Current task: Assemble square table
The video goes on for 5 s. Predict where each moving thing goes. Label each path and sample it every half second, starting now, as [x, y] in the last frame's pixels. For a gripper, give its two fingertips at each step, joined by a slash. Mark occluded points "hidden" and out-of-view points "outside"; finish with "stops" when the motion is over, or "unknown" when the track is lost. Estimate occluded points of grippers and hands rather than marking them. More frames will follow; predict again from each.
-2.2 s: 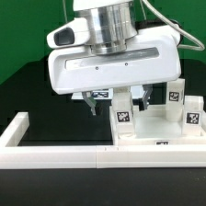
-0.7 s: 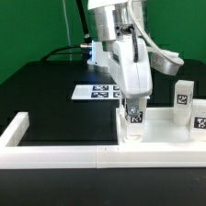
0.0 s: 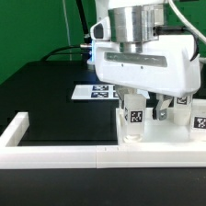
gripper: [129, 110]/[156, 117] [116, 111]/[155, 111] [125, 111]/[147, 111] [127, 112]/[142, 114] [130, 112]/[135, 116] [125, 112]/[150, 117] [117, 112]/[156, 111] [125, 113]/[148, 112] [125, 113]/[136, 116] [134, 112]/[137, 117] [124, 113]/[153, 118]

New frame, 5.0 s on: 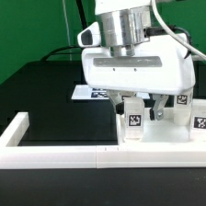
white table leg: [134, 120] [134, 120] [129, 120] [131, 120] [133, 120] [133, 120] [132, 120] [131, 121] [133, 121] stops
gripper: [124, 113]/[153, 118] [107, 117]/[146, 114] [118, 116]/[136, 116] [123, 115]/[132, 118] [127, 114]/[128, 119] [120, 115]/[146, 120] [111, 117]/[149, 115] [122, 117]/[138, 117] [131, 115]/[136, 121] [128, 116]/[139, 123] [117, 119]/[150, 123]

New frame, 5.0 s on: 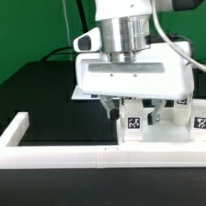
white table leg: [134, 122] [133, 122] [132, 122] [132, 122] [133, 122] [133, 122] [133, 122] [132, 122] [131, 122] [131, 123] [128, 121]
white square tabletop with attached legs: [166, 132] [166, 132] [166, 132] [166, 132] [166, 132] [166, 132] [166, 132] [166, 132] [166, 132] [165, 131] [163, 129]
gripper: [117, 119]/[150, 123] [120, 119]/[154, 118] [125, 118]/[141, 120] [129, 117]/[133, 122] [120, 118]/[140, 123] [116, 117]/[153, 119] [120, 116]/[152, 116] [124, 115]/[138, 118] [129, 115]/[134, 119] [131, 113]/[127, 119] [132, 112]/[123, 119]

